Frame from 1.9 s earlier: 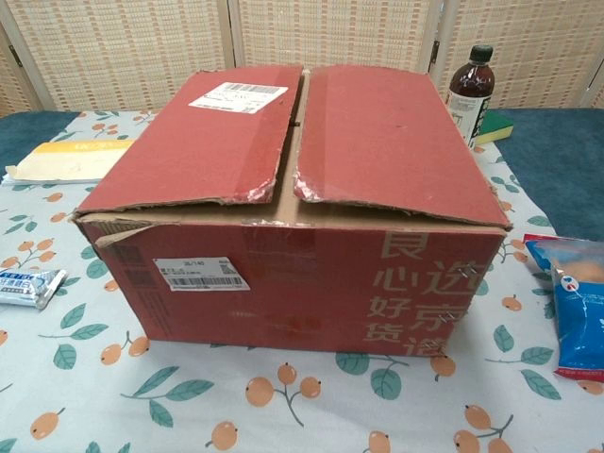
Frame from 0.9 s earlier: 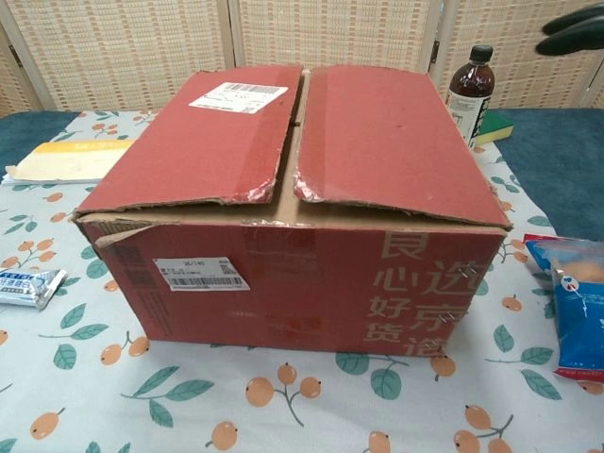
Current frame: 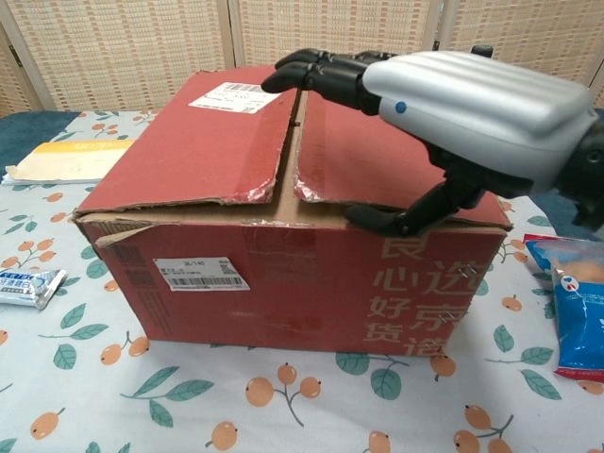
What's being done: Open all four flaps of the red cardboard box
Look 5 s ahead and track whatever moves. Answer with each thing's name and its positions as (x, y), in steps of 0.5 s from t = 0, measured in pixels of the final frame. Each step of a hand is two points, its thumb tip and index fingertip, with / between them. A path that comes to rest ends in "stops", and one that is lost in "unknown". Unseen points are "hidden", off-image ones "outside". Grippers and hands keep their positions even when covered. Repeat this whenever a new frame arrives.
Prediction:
red cardboard box: (293, 208) (293, 208) (293, 208) (294, 205) (308, 195) (304, 204) (300, 210) stops
left robot hand: outside outside outside outside outside outside outside (0, 278)/(42, 132) (72, 266)/(143, 127) (183, 226)/(246, 119) (214, 212)/(266, 118)
right robot hand: (346, 213)/(262, 87) (298, 205)/(222, 93) (307, 177)/(234, 47) (373, 126)/(312, 8) (535, 106)/(512, 0) outside outside outside outside outside outside

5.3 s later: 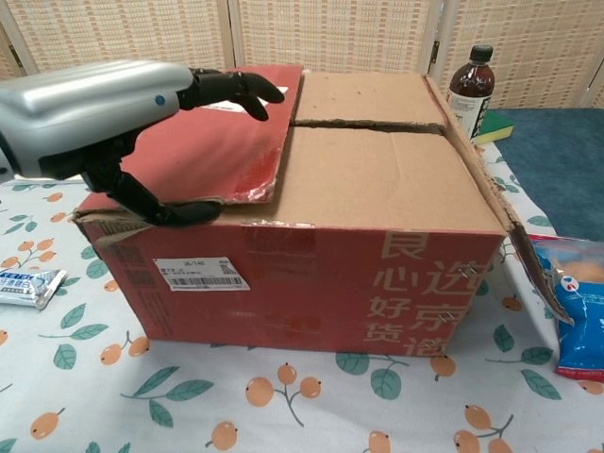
red cardboard box: (300, 210) (299, 207) (298, 205) (291, 199) (278, 191) (281, 198) (291, 207) stops
left robot hand: (220, 208)/(266, 118) (213, 184)/(260, 90) (200, 147)/(249, 44) (175, 98)/(226, 6) (122, 52)/(174, 0) outside outside outside outside outside outside
right robot hand: outside outside outside outside outside outside outside (560, 88)/(514, 0) (478, 111)/(431, 8) (406, 118)/(366, 19) (379, 124)/(344, 42)

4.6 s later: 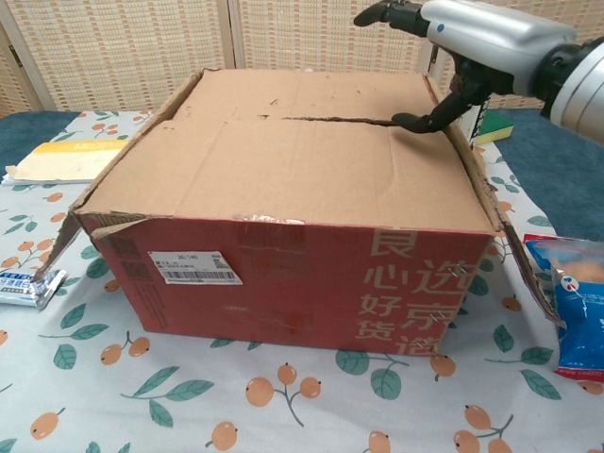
red cardboard box: (293, 208) (293, 208) (295, 196) (295, 187) (295, 190) (294, 203) (293, 208) (293, 208) (293, 206) (288, 196) (286, 188)
right robot hand: (394, 118)/(355, 22) (375, 125)/(342, 47) (377, 61)/(343, 23) (379, 6)/(344, 0) outside (394, 20)/(368, 0) (391, 45)/(366, 20) (383, 78)/(359, 48) (383, 79)/(354, 51) (407, 16)/(363, 0) outside

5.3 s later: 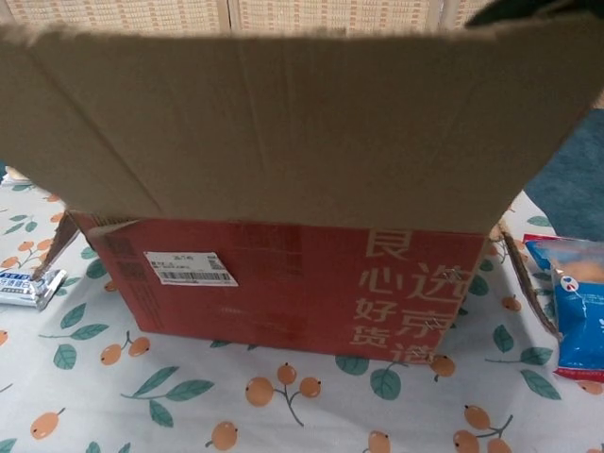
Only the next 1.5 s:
red cardboard box: (290, 193) (286, 255) stops
right robot hand: (519, 0)/(458, 0) (548, 103)/(576, 0) outside outside

